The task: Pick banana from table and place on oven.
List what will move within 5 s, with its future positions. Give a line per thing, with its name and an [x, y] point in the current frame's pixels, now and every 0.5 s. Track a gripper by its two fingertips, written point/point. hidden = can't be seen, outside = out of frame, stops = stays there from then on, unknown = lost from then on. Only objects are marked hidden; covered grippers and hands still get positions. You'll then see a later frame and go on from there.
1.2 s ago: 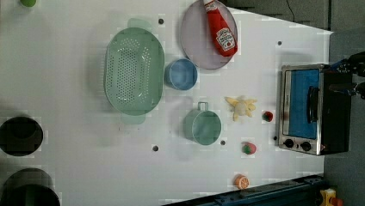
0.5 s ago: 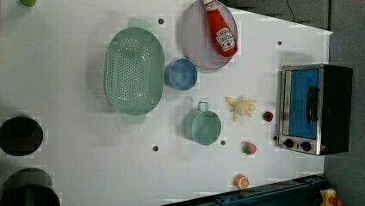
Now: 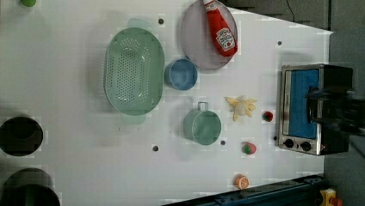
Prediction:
peeled toy banana: [241, 107] [241, 107] [241, 107] [241, 110] [242, 109] [264, 104] [317, 93] [345, 98] [348, 115] [344, 114] [337, 109]
robot gripper: [306, 96]/[313, 120] [254, 103]/[266, 123] [246, 102]/[258, 121] [239, 106]/[247, 119] [239, 108]/[245, 115] [260, 102]/[267, 110] [315, 90]/[324, 100] [344, 95]/[353, 105] [347, 113]/[356, 121] [345, 112]/[354, 123] [342, 107]/[351, 122]

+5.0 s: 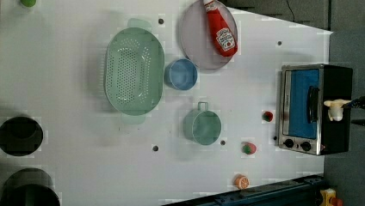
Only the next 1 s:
robot gripper: [342, 106]/[351, 122] [338, 102]/[350, 120] [330, 86]/[344, 106]

